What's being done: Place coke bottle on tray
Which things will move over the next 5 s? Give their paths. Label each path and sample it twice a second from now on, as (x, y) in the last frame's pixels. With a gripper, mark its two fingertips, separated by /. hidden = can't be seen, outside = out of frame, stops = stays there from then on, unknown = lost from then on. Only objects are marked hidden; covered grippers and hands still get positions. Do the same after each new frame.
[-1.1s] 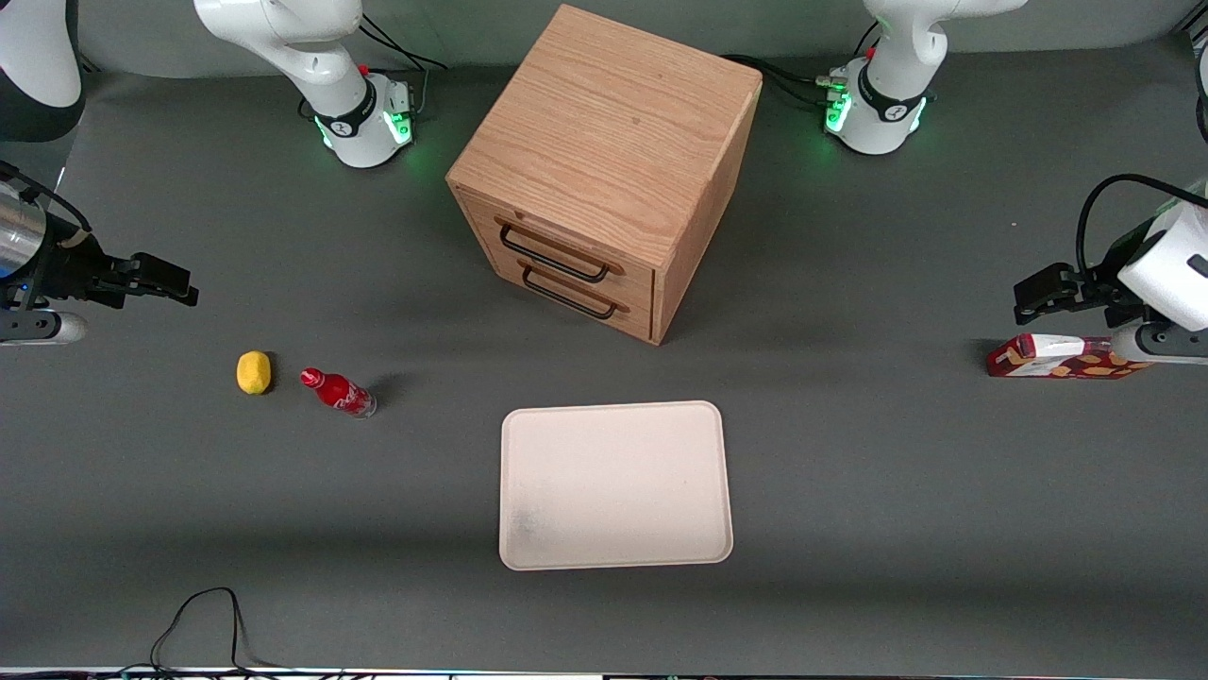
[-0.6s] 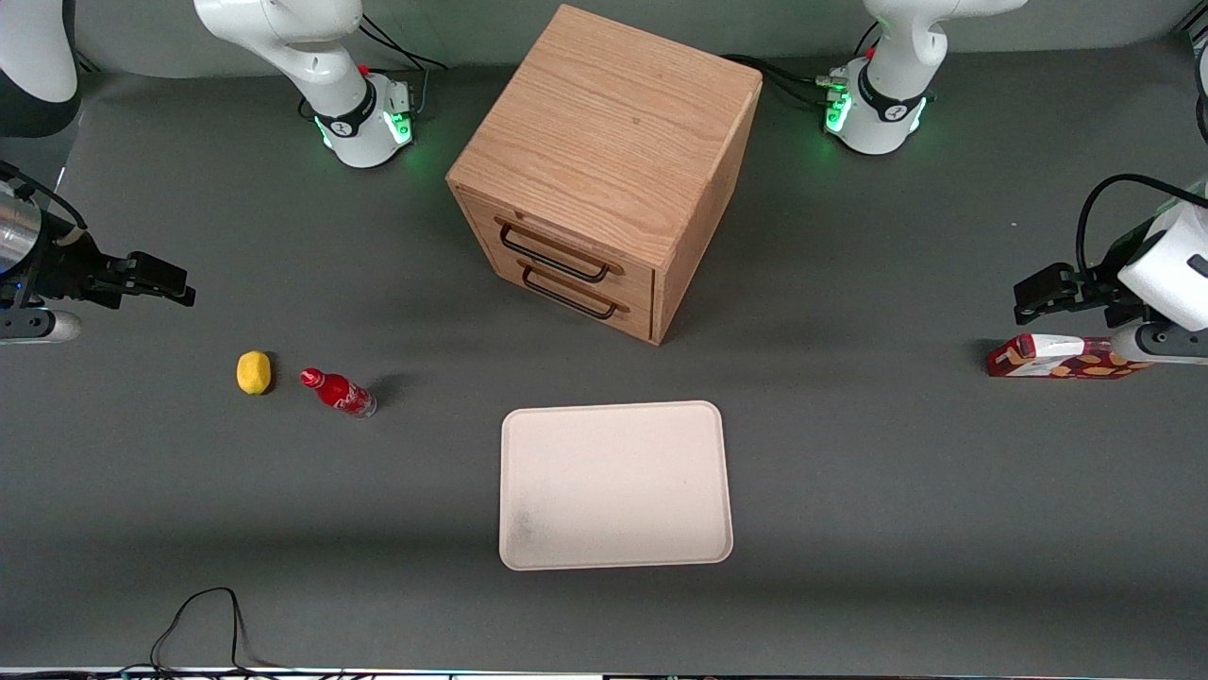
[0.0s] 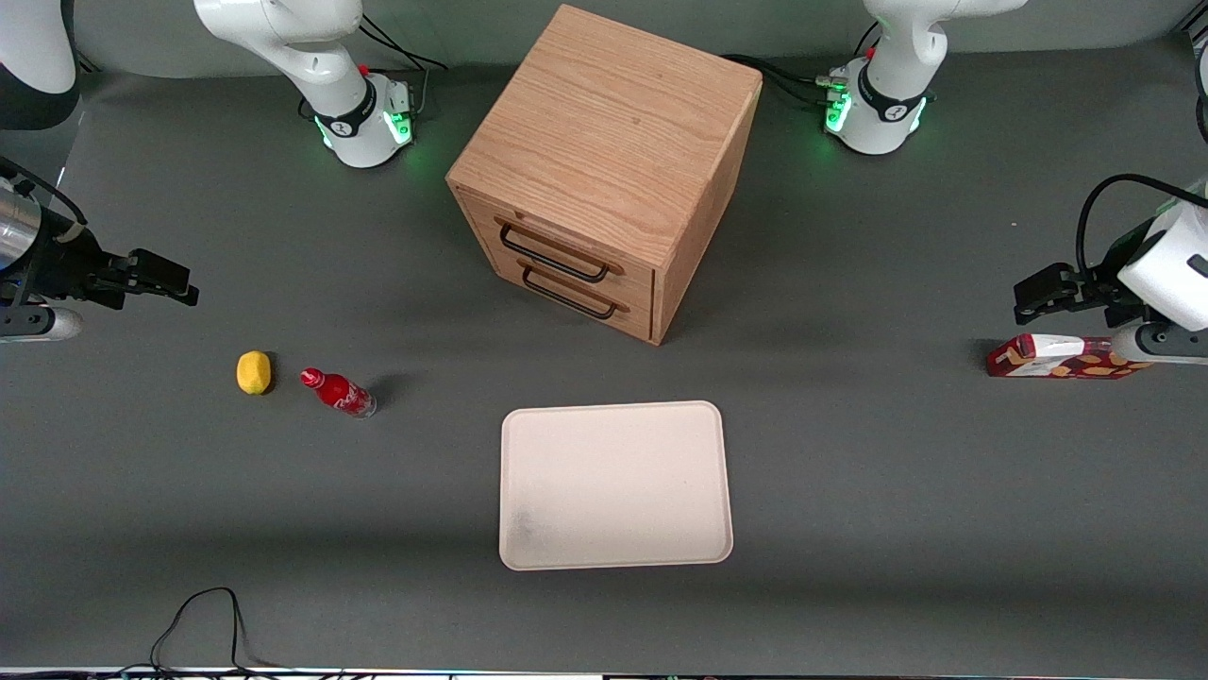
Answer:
red coke bottle: (340, 393) (340, 393) (340, 393) (340, 393) (340, 393) (340, 393) (340, 393) (340, 393) (339, 393) (314, 396) (281, 383)
gripper: (127, 303)/(195, 300) (146, 323)/(213, 316) (173, 354)/(241, 345) (223, 379)/(285, 370) (280, 392)/(335, 385) (295, 385)/(347, 375) (297, 384)/(344, 373) (310, 384)/(328, 379) (308, 384)/(325, 380) (277, 388)/(296, 383) (209, 353)/(231, 347)

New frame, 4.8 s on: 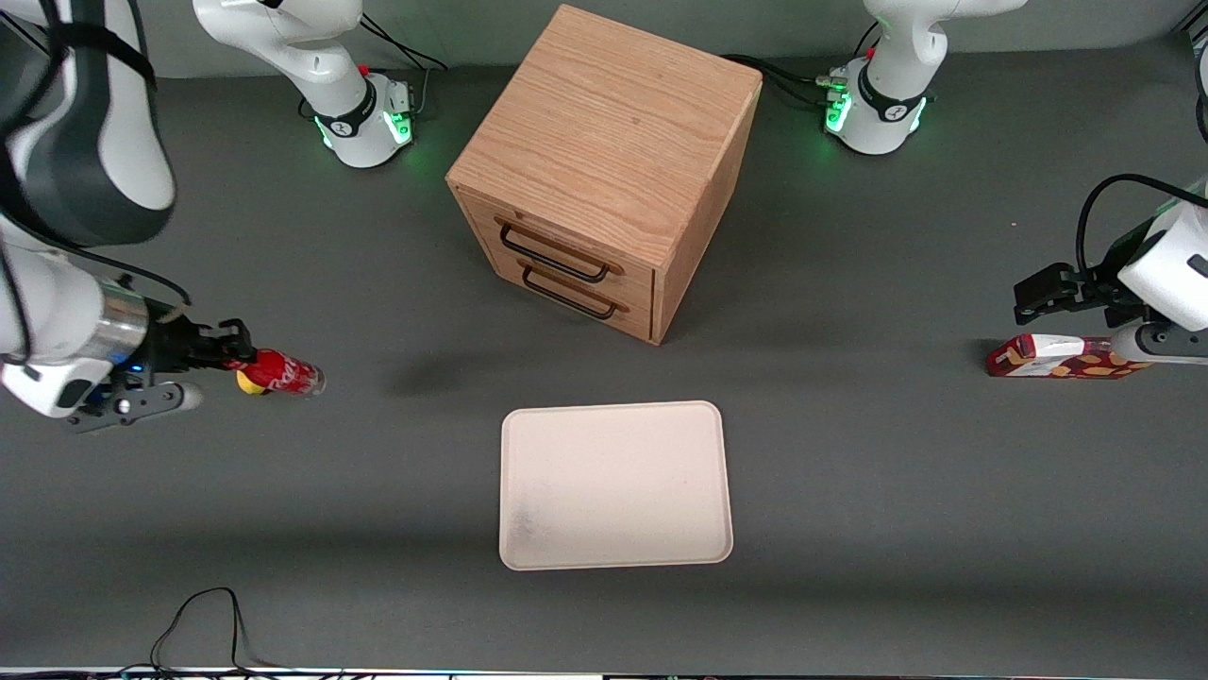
red coke bottle: (281, 372) (281, 404) (337, 438) (432, 473) (518, 502) (519, 514) stops
gripper: (233, 363)/(253, 357) (198, 377)/(221, 370) (310, 448)/(333, 438) (411, 487)/(431, 475) (485, 487)/(503, 474) (489, 498)/(507, 486) (488, 499)/(505, 487) (492, 501)/(509, 489) (487, 508)/(530, 476) (473, 509)/(525, 471) (405, 480)/(462, 444)

